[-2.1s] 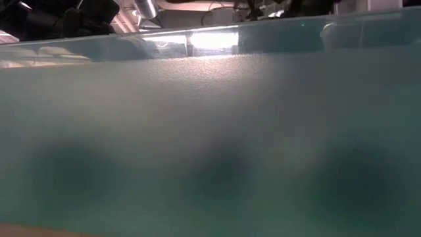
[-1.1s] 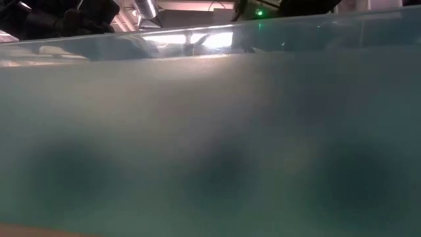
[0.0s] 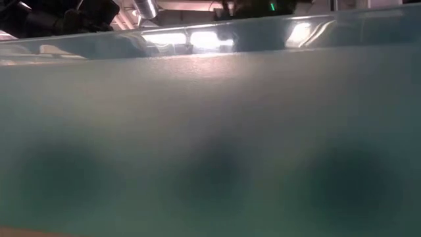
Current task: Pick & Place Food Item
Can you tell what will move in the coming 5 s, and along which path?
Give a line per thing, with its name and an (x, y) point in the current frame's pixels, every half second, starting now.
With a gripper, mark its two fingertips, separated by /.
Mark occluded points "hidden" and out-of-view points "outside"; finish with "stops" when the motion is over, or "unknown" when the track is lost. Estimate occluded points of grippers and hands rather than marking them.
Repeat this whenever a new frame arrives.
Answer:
yellow container with orange lid: hidden (207, 4) hidden (262, 16) (214, 119) (184, 183) stops
dark green can: (60, 178) (60, 178) (60, 178) (60, 178) (41, 175) (33, 173) (37, 172) stops
dark grey can: (213, 172) (213, 172) (213, 172) (213, 172) (238, 172) (253, 170) stops
right gripper: (220, 13)/(253, 20) (183, 7)/(237, 8) outside (210, 30)/(316, 23) (174, 47)/(289, 40) (174, 39)/(276, 41) (194, 52)/(268, 58) (210, 91)/(259, 94) (221, 118)/(255, 118) (224, 123)/(260, 123) (226, 129)/(265, 129)

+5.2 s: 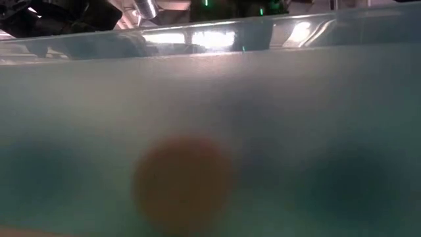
yellow container with orange lid: (182, 184) (182, 184) (182, 184) (182, 184) (193, 184) (214, 184) (219, 184) (220, 184) (220, 184) (221, 184) (227, 184)
dark green can: (37, 172) (37, 172) (37, 172) (37, 172) (15, 175) (7, 176) stops
dark grey can: (251, 170) (251, 170) (251, 170) (251, 170) (161, 169) (132, 169) (134, 169) (134, 169) (134, 169) (135, 169) (139, 169)
dark blue can: (353, 185) (353, 185) (353, 185) (353, 185) (353, 185) (353, 185) (353, 185) (353, 185) (353, 185) (356, 185) (365, 184)
left gripper: (151, 66)/(139, 69) (151, 66)/(139, 69) (151, 66)/(139, 69) (145, 69)/(132, 72) (153, 74)/(139, 77) (155, 73)/(141, 77) (155, 72)/(141, 76) (155, 73)/(144, 77) stops
right gripper: (227, 132)/(266, 132) (184, 53)/(240, 53) outside (168, 66)/(276, 66) (151, 78)/(281, 71) (132, 63)/(268, 55) (170, 48)/(247, 47) (161, 54)/(230, 57) (175, 84)/(238, 86) (198, 115)/(254, 115) (215, 125)/(270, 124)

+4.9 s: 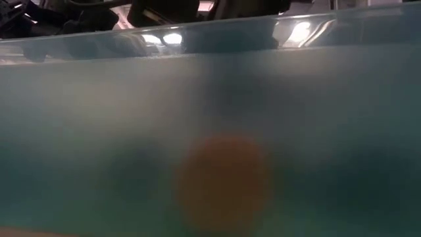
translucent teal bin: (210, 132) (210, 132) (210, 132) (210, 132) (210, 132) (212, 133) (222, 137) (231, 139) (236, 140) stops
yellow container with orange lid: (225, 184) (234, 185) (243, 186) (244, 178) (252, 175) (261, 173) (279, 165) (275, 162) (270, 162) stops
dark green can: (7, 176) (7, 176) (7, 176) (7, 176) (7, 176) (6, 175) (11, 167) (46, 163) (59, 163) (67, 163) (65, 163)
dark grey can: (138, 169) (143, 170) (147, 170) (58, 174) (58, 174) (67, 174) (112, 174) (141, 168) (153, 165) stops
dark blue can: (365, 184) (365, 184) (365, 184) (403, 187) (405, 188) (403, 187) (391, 184) (371, 178) (364, 176) stops
left gripper: (155, 74)/(145, 78) (155, 74)/(145, 78) (155, 74)/(145, 78) (155, 74)/(145, 78) (155, 74)/(145, 78) (155, 74)/(145, 78) (155, 74)/(145, 78) (155, 74)/(147, 78) (155, 73)/(148, 76) (154, 66)/(149, 69) (164, 87)/(153, 90)
right gripper: (214, 125)/(270, 125) (220, 125)/(270, 122) (240, 128)/(280, 122) (215, 128)/(259, 120) (180, 114)/(255, 105) (140, 91)/(301, 86) (204, 175)/(240, 166) (205, 151)/(260, 135) (190, 108)/(283, 78) (199, 60)/(207, 60) (201, 58)/(220, 55)

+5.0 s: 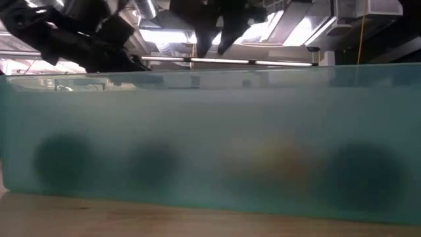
left gripper: (164, 87)/(153, 90) (175, 100)/(162, 103) (195, 79)/(182, 83) (160, 24)/(153, 27) (152, 26)/(146, 29) (145, 28)/(139, 31) (142, 31)/(136, 33) (141, 33)/(136, 35) (141, 35)/(135, 38) stops
right gripper: (201, 58)/(220, 55) outside (238, 48)/(253, 43) (214, 99)/(227, 99) (190, 82)/(203, 81) (167, 65)/(179, 64) (181, 43)/(196, 44) (230, 72)/(249, 75) (232, 109)/(254, 112) (217, 117)/(242, 120) (206, 120)/(235, 124)

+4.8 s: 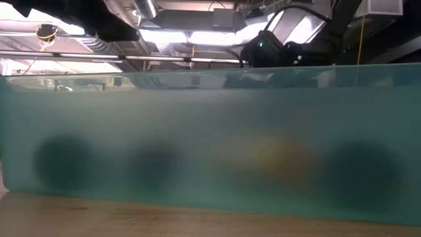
translucent teal bin: (236, 140) (236, 140) (236, 140) (236, 140) (236, 140) (234, 139) (227, 140) stops
dark green can: (65, 163) (65, 163) (65, 163) (65, 163) (65, 163) (70, 163) (103, 160) (89, 159) stops
dark blue can: (364, 176) (364, 176) (364, 176) (364, 176) (364, 176) (357, 171) (350, 167) stops
left gripper: (140, 37)/(135, 40) (140, 37)/(135, 40) (140, 37)/(135, 40) (140, 37)/(135, 40) (140, 37)/(135, 40) (140, 37)/(135, 40) (142, 30)/(137, 25) (145, 20)/(141, 8) (145, 9)/(137, 4) outside outside
right gripper: (214, 118)/(240, 122) (194, 122)/(227, 128) (194, 122)/(227, 128) (184, 118)/(217, 125) (178, 122)/(220, 125) (187, 118)/(220, 125) (161, 99)/(214, 115) (162, 43)/(221, 75) (182, 72)/(229, 83) (214, 0)/(245, 18) outside

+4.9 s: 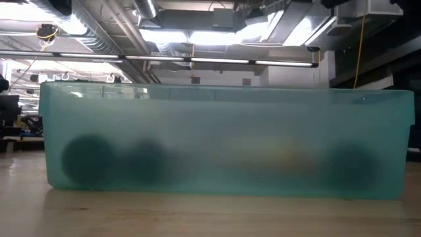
left gripper: outside outside outside (103, 13)/(83, 41) (111, 38)/(93, 63) (118, 63)/(103, 85) (122, 79)/(108, 100) (121, 82)/(106, 105) (120, 84)/(105, 108) stops
right gripper: outside outside (365, 13)/(372, 20) (365, 11)/(364, 53) (360, 28)/(360, 67) (355, 45)/(357, 81) (350, 59)/(354, 91) (345, 65)/(351, 96) (342, 69)/(349, 99) (342, 69)/(349, 99) (348, 58)/(352, 91)

